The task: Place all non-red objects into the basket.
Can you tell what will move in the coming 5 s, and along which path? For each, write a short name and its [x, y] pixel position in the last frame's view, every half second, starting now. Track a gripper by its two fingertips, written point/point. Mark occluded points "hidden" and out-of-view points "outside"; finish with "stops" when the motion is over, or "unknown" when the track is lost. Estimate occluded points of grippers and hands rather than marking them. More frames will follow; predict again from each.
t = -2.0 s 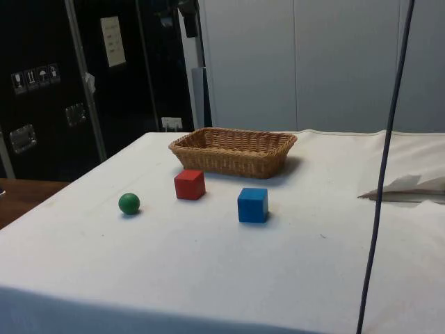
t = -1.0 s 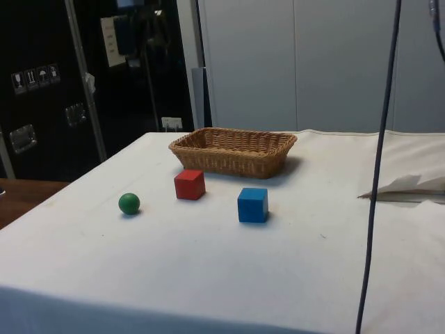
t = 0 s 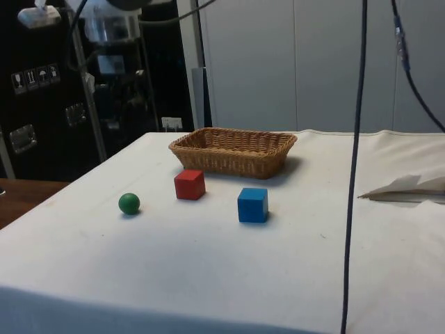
green ball: [129, 204] [129, 204] [129, 204] [129, 204] [129, 204] [129, 204] [127, 201] [125, 183] [129, 158] [137, 129] [145, 101]
black robot gripper: [115, 139]/[140, 125] [109, 156]/[134, 140] [110, 172]/[133, 155] [113, 190]/[136, 172] [114, 206]/[137, 187] [119, 216]/[137, 200] [121, 215]/[134, 203] [120, 196]/[131, 186] [123, 170]/[135, 162] [131, 141]/[143, 134] [138, 112]/[150, 106]

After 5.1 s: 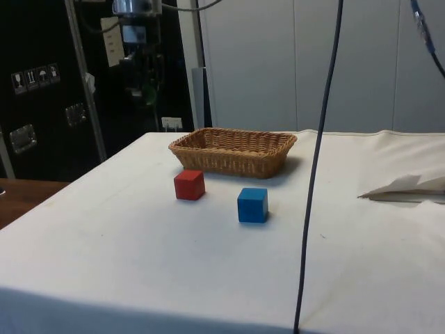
green ball: [146, 95] [160, 83] [175, 82] [191, 87] [205, 107] [212, 128] [222, 138] [233, 144] [245, 151] stops
black robot gripper: [139, 106]/[152, 100] [152, 94]/[165, 89] [168, 93]/[180, 88] [186, 98]/[196, 93] [200, 117]/[209, 112] [207, 138]/[217, 132] [209, 137]/[222, 131] [210, 132]/[227, 124] [211, 126]/[231, 118] [216, 112]/[236, 105] [222, 95]/[241, 90]

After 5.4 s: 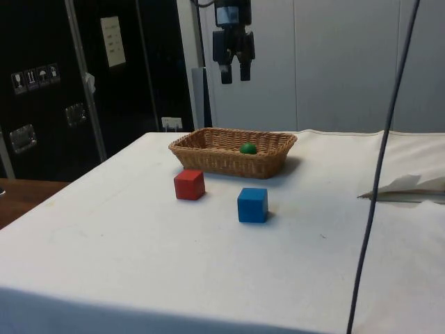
black robot gripper: [227, 82]/[245, 79] [229, 83]/[247, 79] [231, 84]/[248, 79] [234, 89]/[251, 83] [240, 118]/[256, 107] [242, 152]/[256, 137] [241, 172]/[254, 155] [240, 192]/[253, 173] [242, 201]/[254, 181] [244, 204]/[257, 184] [246, 214]/[258, 194]

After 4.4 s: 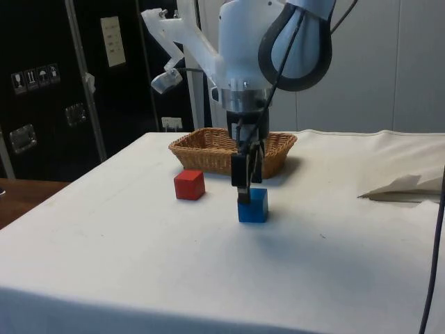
blue cube: [253, 205] [253, 205] [254, 204] [249, 189] [240, 168] [232, 145] [222, 123] [214, 112] [211, 110] [212, 116] [214, 124]
black robot gripper: [244, 202]/[257, 182] [246, 214]/[258, 193] [248, 214]/[257, 198] [243, 200]/[253, 185] [234, 179]/[246, 165] [225, 154]/[238, 143] [214, 132]/[228, 122] [205, 121]/[221, 112] [203, 118]/[218, 110] [204, 124]/[219, 115] [205, 131]/[220, 122]

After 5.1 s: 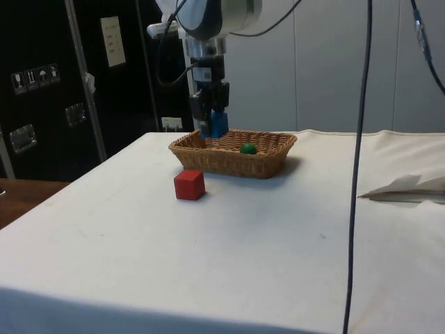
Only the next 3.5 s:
blue cube: [214, 125] [217, 132] [219, 138] [221, 143] stops
black robot gripper: [206, 133]/[220, 124] [207, 139]/[222, 129] [209, 144]/[224, 133] [209, 148]/[226, 136] [203, 143]/[224, 130] [193, 133]/[215, 121] [183, 128]/[204, 115] [176, 125]/[198, 113]

